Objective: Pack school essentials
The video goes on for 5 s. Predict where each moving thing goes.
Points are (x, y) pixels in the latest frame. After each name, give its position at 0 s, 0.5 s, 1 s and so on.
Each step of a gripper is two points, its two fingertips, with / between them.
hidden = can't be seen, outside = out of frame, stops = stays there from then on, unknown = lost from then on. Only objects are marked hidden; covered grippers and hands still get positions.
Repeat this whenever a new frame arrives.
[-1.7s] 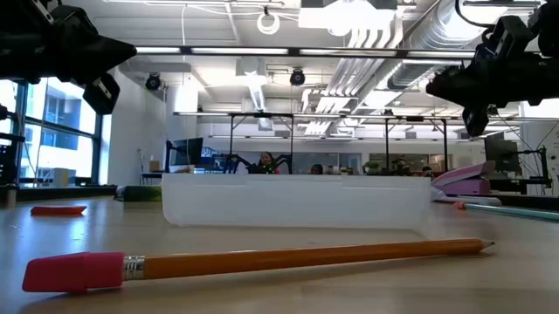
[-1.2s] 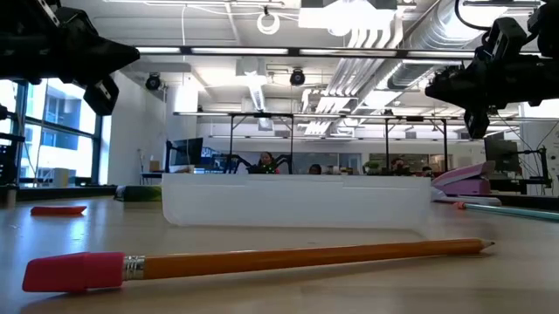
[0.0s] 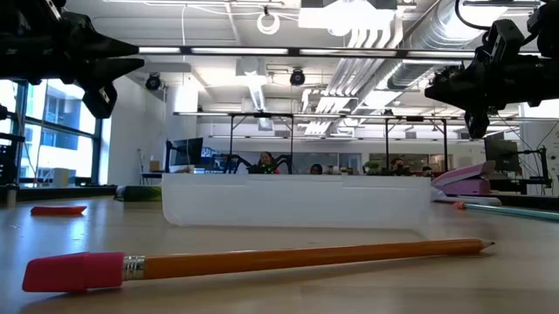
short red pen: (59, 211) (59, 211) (59, 211) (59, 211) (59, 211) (59, 211) (59, 211) (59, 211) (60, 211) (66, 210) (129, 166)
robot's left gripper: (145, 58)/(141, 48) (150, 63)/(143, 41) (159, 20)/(154, 2) (130, 71)/(121, 52) (79, 114)/(54, 99) (67, 138)/(46, 126) (87, 177)/(63, 174) (79, 200)/(57, 200) (73, 214)/(47, 216) (68, 216)/(60, 216) (116, 177)/(110, 175)

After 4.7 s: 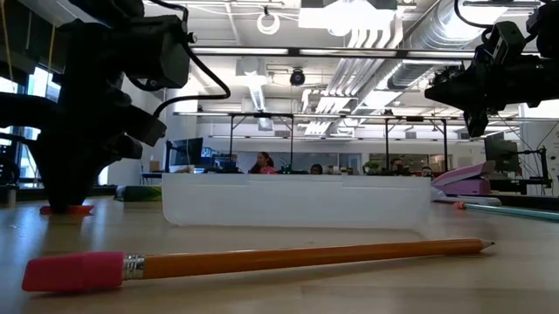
short red pen: (67, 210) (169, 137) (261, 112) (246, 164) hidden hidden hidden hidden hidden hidden hidden
robot's left gripper: (72, 212)/(63, 213) (185, 129)/(182, 125) (263, 116)/(264, 111) (244, 168)/(245, 164) (244, 159)/(246, 146) (243, 68)/(246, 49) (188, 103)/(192, 88) (188, 89)/(189, 73) (186, 87)/(183, 71) stops
robot's right gripper: (424, 96)/(424, 96) (424, 95)/(424, 95) (425, 82)/(425, 82) (427, 90)/(427, 90) (442, 80)/(438, 90) (487, 40)/(479, 53) (540, 33)/(531, 51) outside outside outside outside

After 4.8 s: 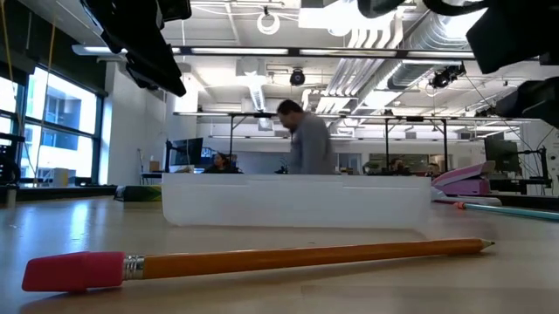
long red pen: hidden hidden hidden hidden (320, 93) (321, 156) (321, 219) stops
robot's left gripper: (187, 87)/(182, 72) (187, 87)/(182, 72) (155, 107)/(149, 93) (135, 115)/(128, 101) (135, 115)/(129, 100) (107, 107)/(94, 87) (87, 102)/(66, 80) (136, 116)/(121, 102) (205, 115)/(202, 111) (226, 97)/(229, 97) (235, 128)/(239, 128)
robot's right gripper: outside outside outside (443, 28)/(438, 38) (250, 75)/(251, 77) (273, 146)/(274, 149) (276, 132)/(284, 145) (293, 87)/(302, 94) (318, 69)/(328, 74) (335, 73)/(345, 76) (342, 79)/(351, 81)

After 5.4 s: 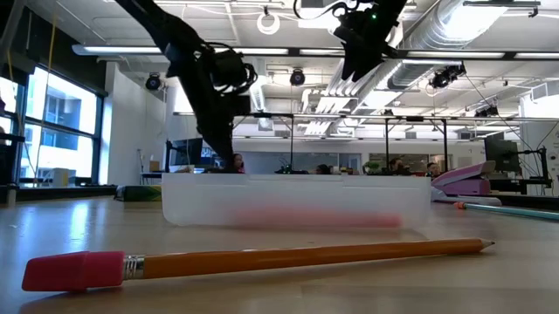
robot's left gripper: (234, 161)/(235, 161) (231, 184)/(231, 184) (228, 201)/(228, 202) (227, 202)/(227, 203) (230, 201)/(230, 201) (231, 194)/(231, 194) (231, 193)/(231, 193) (229, 195)/(229, 195) (232, 193)/(232, 193) (235, 185)/(235, 185) (242, 159)/(242, 159)

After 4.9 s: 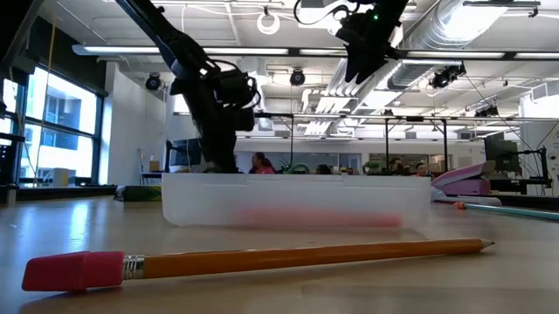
robot's left gripper: (239, 172)/(239, 172) (241, 141)/(242, 141) (265, 137)/(266, 136) (293, 120)/(299, 117) (290, 164)/(295, 162) (289, 177)/(298, 175) (289, 182)/(298, 180) (283, 174)/(291, 171) (283, 190)/(291, 187) (273, 196)/(282, 192) (250, 201)/(258, 198)

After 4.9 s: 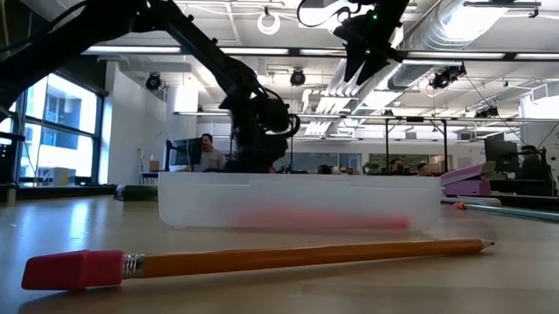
robot's left gripper: (252, 201)/(261, 197) (254, 198)/(264, 194) (253, 199)/(262, 195) (260, 202)/(264, 200) (254, 204)/(261, 202) (249, 201)/(253, 201) (251, 200)/(253, 200) (252, 182)/(253, 182) (260, 176)/(260, 176) (248, 153)/(248, 153) (233, 121)/(233, 121)
robot's right gripper: (346, 83)/(357, 86) (347, 83)/(358, 86) (347, 83)/(358, 87) (347, 83)/(358, 87) (347, 83)/(358, 87) (347, 83)/(358, 87) (348, 83)/(359, 87) (349, 84)/(360, 87) (353, 87)/(365, 90) (346, 83)/(356, 89) (333, 81)/(343, 88)

